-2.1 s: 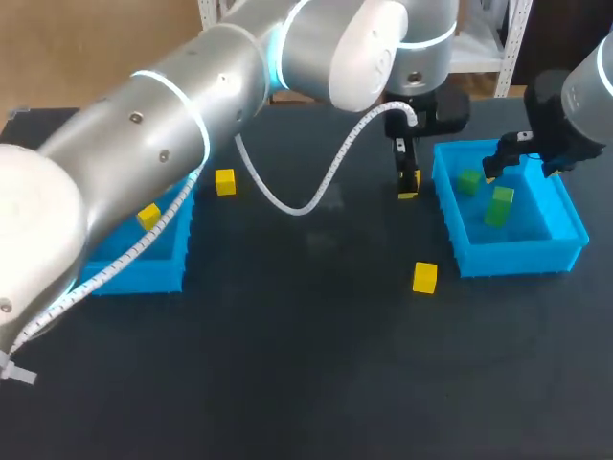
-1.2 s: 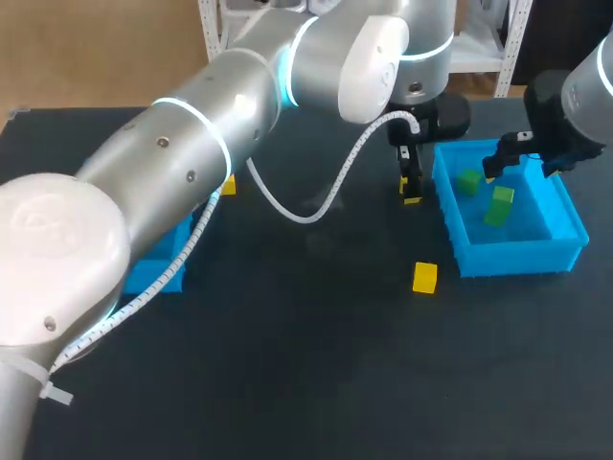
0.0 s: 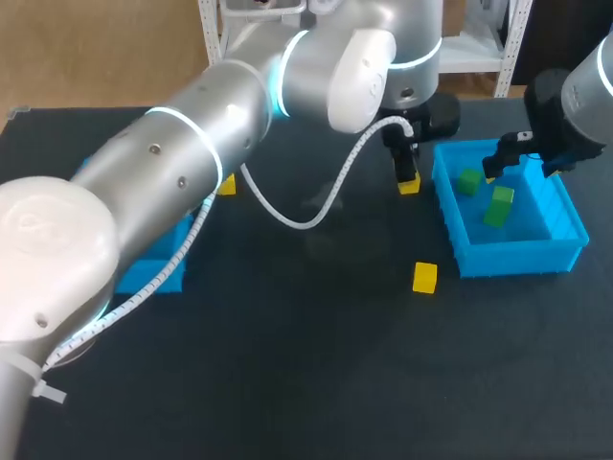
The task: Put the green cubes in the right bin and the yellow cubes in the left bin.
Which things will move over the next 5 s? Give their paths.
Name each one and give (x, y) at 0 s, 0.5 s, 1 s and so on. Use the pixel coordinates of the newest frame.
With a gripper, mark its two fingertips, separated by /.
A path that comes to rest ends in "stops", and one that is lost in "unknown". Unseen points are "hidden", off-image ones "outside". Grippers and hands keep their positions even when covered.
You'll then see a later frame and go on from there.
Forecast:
yellow cube: (409, 181) (390, 135) (336, 101) (244, 85) (155, 118) (136, 175) (99, 233) stops
robot's left gripper: (400, 170)/(403, 183) (378, 123)/(383, 135) (321, 88)/(329, 100) (225, 74)/(237, 85) (140, 106)/(154, 116) (111, 158)/(125, 168) (112, 127)/(149, 159) (185, 100)/(208, 142) (251, 110)/(261, 157) (305, 136)/(309, 183) (352, 164)/(352, 212)

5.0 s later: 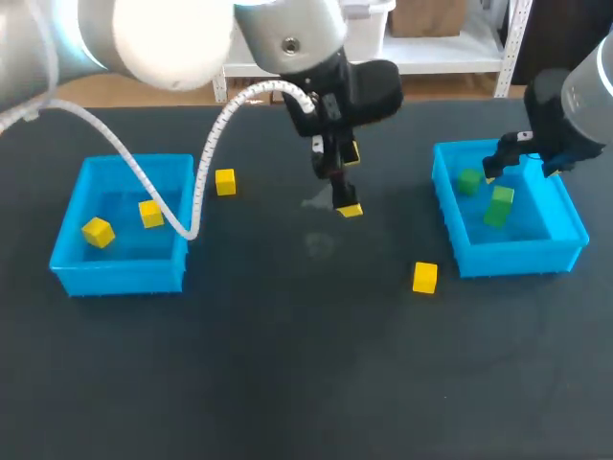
yellow cube: (425, 278) (425, 278) (425, 278) (425, 278) (425, 278) (425, 278) (425, 278) (425, 278) (426, 277) (409, 254) (358, 187)
robot's left gripper: (349, 162)/(351, 210) (378, 188)/(377, 235) (391, 213)/(390, 260) (405, 227)/(407, 273) (412, 241)/(415, 289) (412, 244)/(418, 292) (418, 249)/(425, 296) (419, 253)/(426, 300) (418, 265)/(423, 301) (418, 264)/(421, 280) (385, 186)/(393, 200)

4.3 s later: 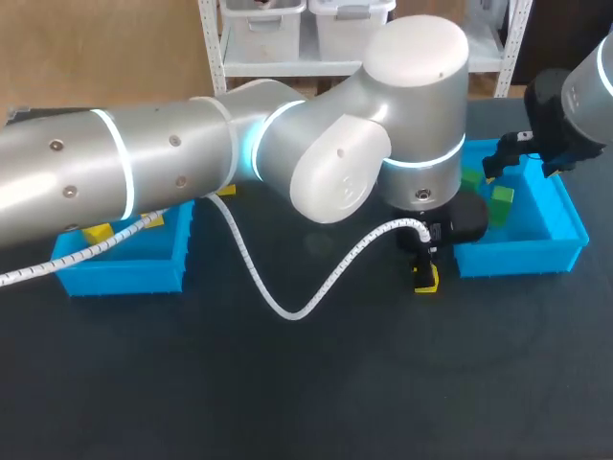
yellow cube: (426, 276) (375, 209) (324, 142) (226, 128) (146, 156) (134, 184) (137, 209) (140, 235) (141, 241) stops
robot's left gripper: (418, 270)/(421, 287) (404, 217)/(410, 232) (325, 135)/(337, 147) (213, 122)/(230, 130) (127, 157)/(147, 162) (102, 179)/(141, 187) (115, 143)/(171, 159) (170, 135)/(225, 147) (199, 154)/(255, 161) (208, 172)/(264, 175) (202, 175)/(256, 178)

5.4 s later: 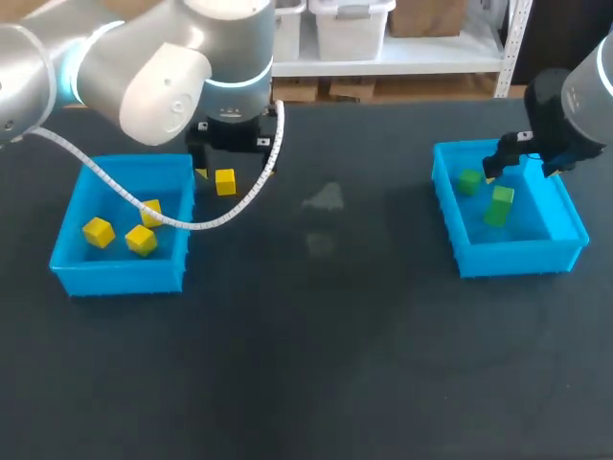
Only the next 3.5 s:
yellow cube: (225, 182) (225, 182) (225, 182) (229, 182) (234, 181) (229, 173) (208, 149) (167, 140)
robot's left gripper: (206, 174)/(259, 176) (207, 173)/(259, 176) (208, 174)/(260, 177) (210, 178)/(258, 181) (224, 181)/(242, 182) (216, 172)/(234, 174) (199, 144)/(218, 146) (155, 133)/(175, 136)

